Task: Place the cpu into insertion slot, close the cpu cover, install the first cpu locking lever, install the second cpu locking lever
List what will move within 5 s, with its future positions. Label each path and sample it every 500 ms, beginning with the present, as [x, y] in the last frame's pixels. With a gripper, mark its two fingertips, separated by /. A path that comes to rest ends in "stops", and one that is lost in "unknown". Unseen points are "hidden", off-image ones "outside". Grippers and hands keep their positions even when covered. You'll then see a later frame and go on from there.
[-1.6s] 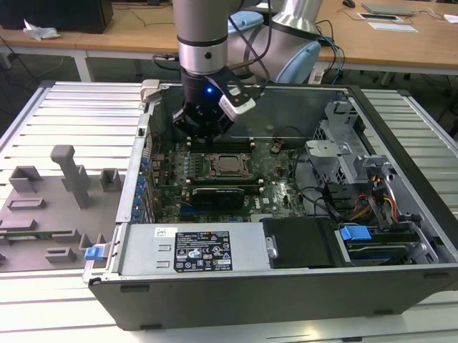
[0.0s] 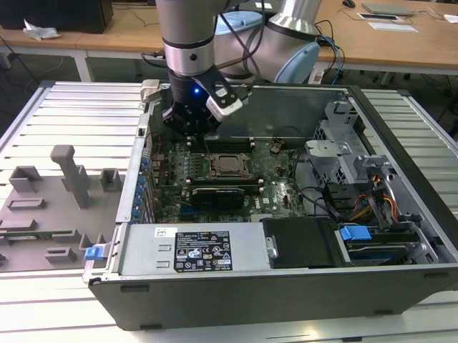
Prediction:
first metal cpu locking lever: [207, 146] [207, 146] [207, 146] [207, 145] [209, 145] [211, 144] [215, 145] [220, 147] [224, 148] stops
gripper: [201, 147]/[201, 147] [199, 144]/[199, 144] [197, 140]/[196, 140] [200, 137]/[200, 137] [203, 138]/[203, 138] [208, 138]/[208, 138] [214, 139]/[214, 139] [223, 140]/[223, 140] [228, 141]/[228, 141] [228, 141]/[228, 141] [231, 143]/[231, 143]

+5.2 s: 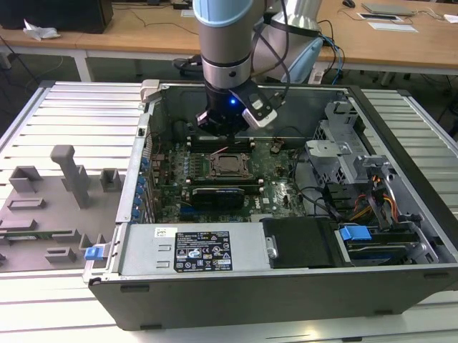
second metal cpu locking lever: [244, 164] [244, 164] [244, 164] [244, 164] [234, 167] [230, 169] stops

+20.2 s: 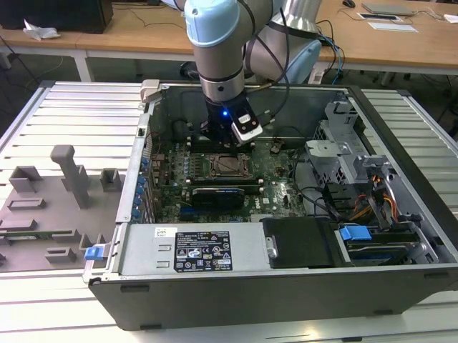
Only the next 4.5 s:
gripper: [235, 153]/[235, 153] [235, 152]/[235, 153] [236, 150]/[236, 150] [237, 151]/[237, 151] [234, 152]/[234, 152] [230, 153]/[230, 153] [230, 157]/[230, 157] stops

